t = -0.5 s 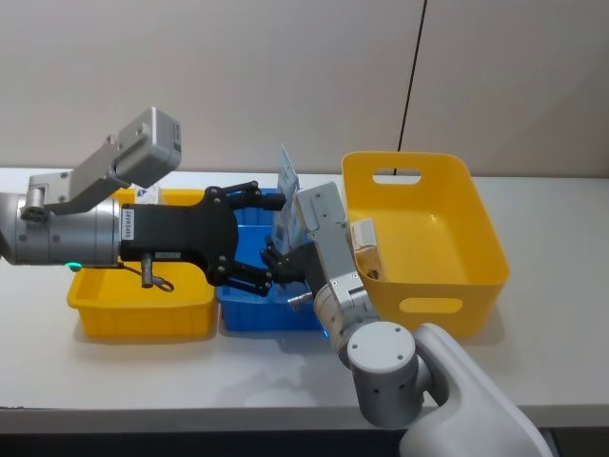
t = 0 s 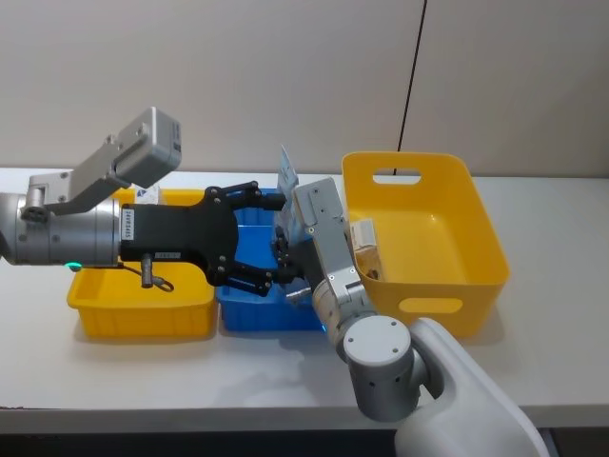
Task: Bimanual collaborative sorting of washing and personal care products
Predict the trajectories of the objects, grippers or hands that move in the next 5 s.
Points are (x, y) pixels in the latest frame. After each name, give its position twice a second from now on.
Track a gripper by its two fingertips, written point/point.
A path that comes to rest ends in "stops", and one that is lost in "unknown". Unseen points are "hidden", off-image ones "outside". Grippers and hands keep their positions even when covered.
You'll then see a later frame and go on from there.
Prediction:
white and light blue tube: (294, 249) (298, 250) (302, 251) (303, 231) (304, 206) (351, 170) (408, 159) (426, 169) (407, 178) (416, 236) (456, 257)
robot's right gripper: (281, 229)/(311, 218) (292, 228)/(299, 226) (300, 231)/(305, 229) (296, 215)/(301, 213) (302, 174)/(307, 173) (361, 136)/(366, 134) (429, 125)/(434, 125) (439, 142)/(445, 141) (412, 149)/(417, 148) (406, 146)/(426, 143) (398, 141)/(448, 136)

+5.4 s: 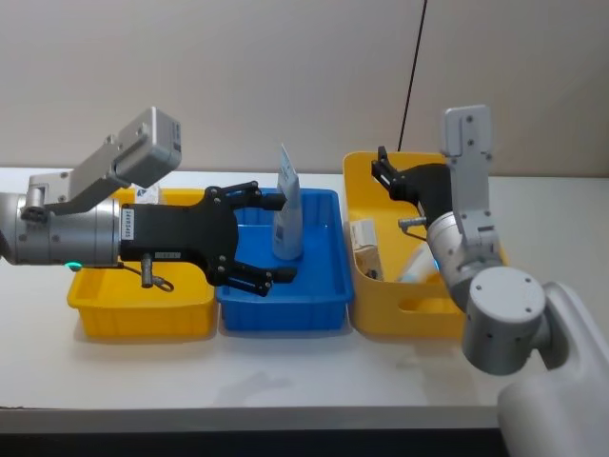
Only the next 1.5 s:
white and light blue tube: (425, 259) (425, 265) (424, 271) (423, 277)
robot's right gripper: (383, 149)/(445, 139) (375, 180)/(435, 159) (394, 232)/(453, 199) (400, 252)/(457, 214)

